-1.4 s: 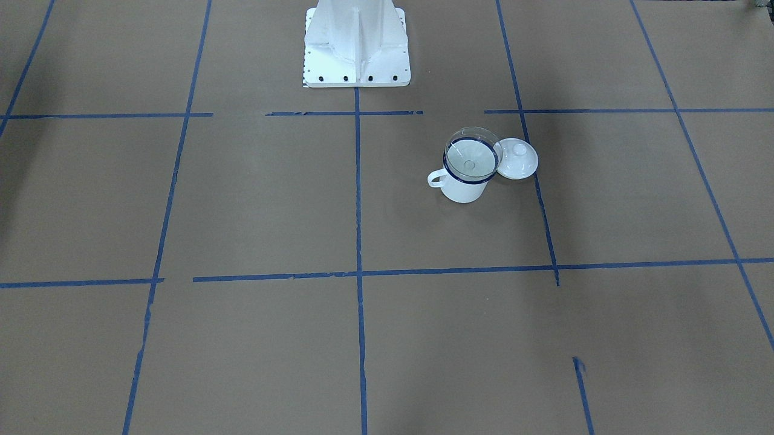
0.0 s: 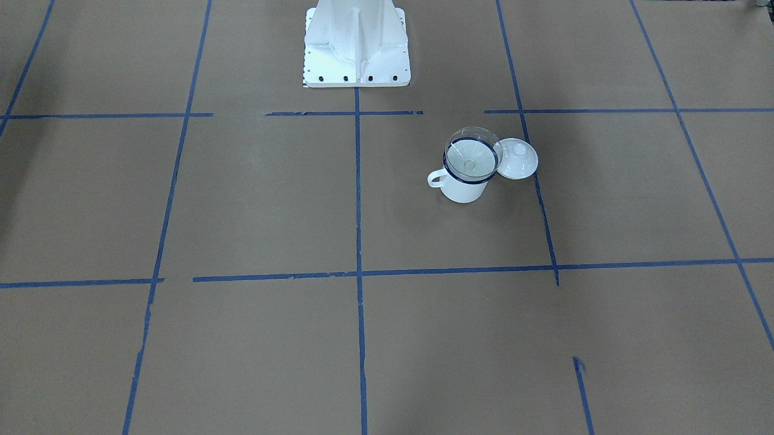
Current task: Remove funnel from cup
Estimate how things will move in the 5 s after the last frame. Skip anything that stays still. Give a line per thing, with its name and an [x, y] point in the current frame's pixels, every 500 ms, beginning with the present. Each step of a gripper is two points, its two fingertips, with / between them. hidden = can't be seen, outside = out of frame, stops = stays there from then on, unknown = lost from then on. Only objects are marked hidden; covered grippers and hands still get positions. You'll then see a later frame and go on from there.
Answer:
clear plastic funnel: [472, 156] [472, 156] [472, 156] [472, 156] [472, 156] [472, 155] [477, 150] [482, 146] [508, 224] [532, 310] [525, 359]
robot's left gripper: outside outside/[727, 159] [604, 176]/[558, 167] [483, 161]/[439, 163] [460, 161]/[428, 164] [458, 156]/[441, 158] [447, 149]/[446, 149] [467, 141]/[466, 141] [499, 196]/[498, 196] [534, 316]/[534, 317] [520, 381]/[520, 382]

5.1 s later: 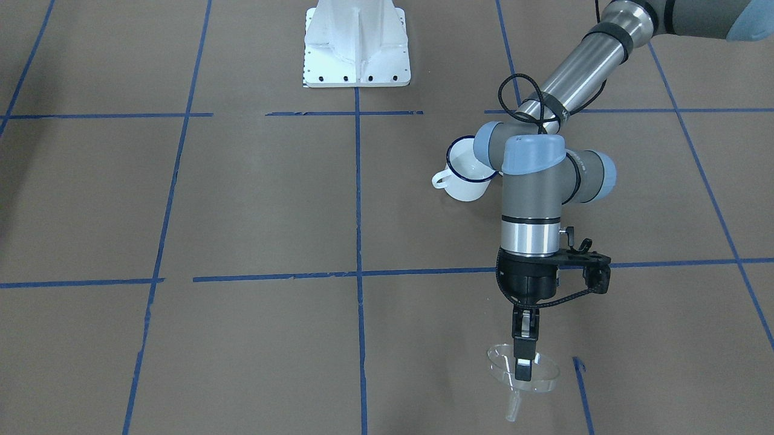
clear plastic funnel: [522, 373] [508, 371] [497, 369] stops
robot's left gripper: [514, 380]/[513, 381] [498, 369]/[498, 373] [505, 330]/[489, 345] [573, 218]/[532, 221] [649, 120]/[599, 114] [592, 118]/[549, 114] [559, 146]/[520, 144] [544, 150]/[507, 148] [534, 150]/[505, 148] [528, 152]/[507, 150] [527, 153]/[507, 151]

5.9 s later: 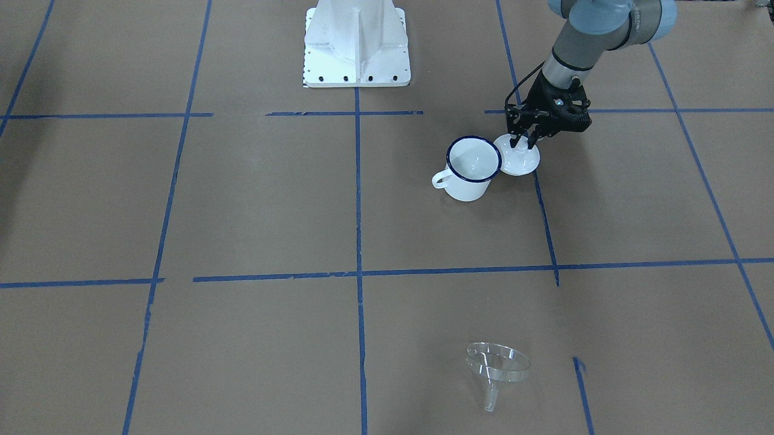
white round lid: [516, 155] [500, 151] [484, 148] [475, 148] [475, 151] [475, 154] stops
robot's left gripper: [532, 136]/[518, 135] [525, 102]/[509, 100] [485, 129]/[469, 129] [488, 141]/[472, 141] [487, 144]/[471, 144] [487, 145]/[471, 145] [486, 147]/[470, 147] [485, 148]/[469, 148] [496, 146]/[465, 146] [576, 156]/[528, 148] [739, 153]/[691, 147]

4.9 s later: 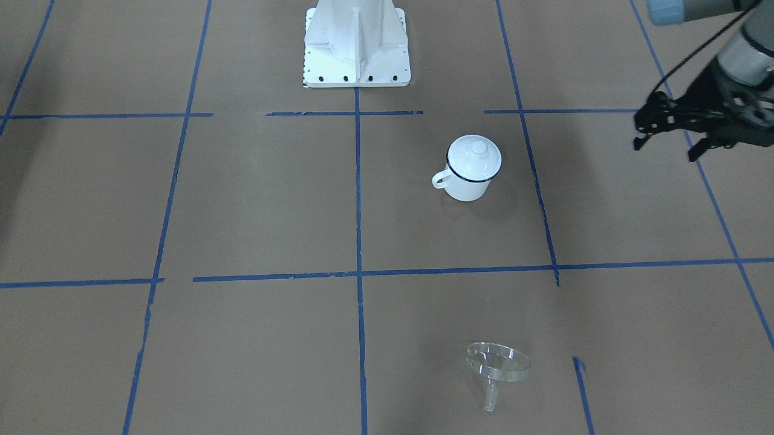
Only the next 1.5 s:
robot's left gripper: [701, 157]/[650, 148] outside/[756, 148] outside outside

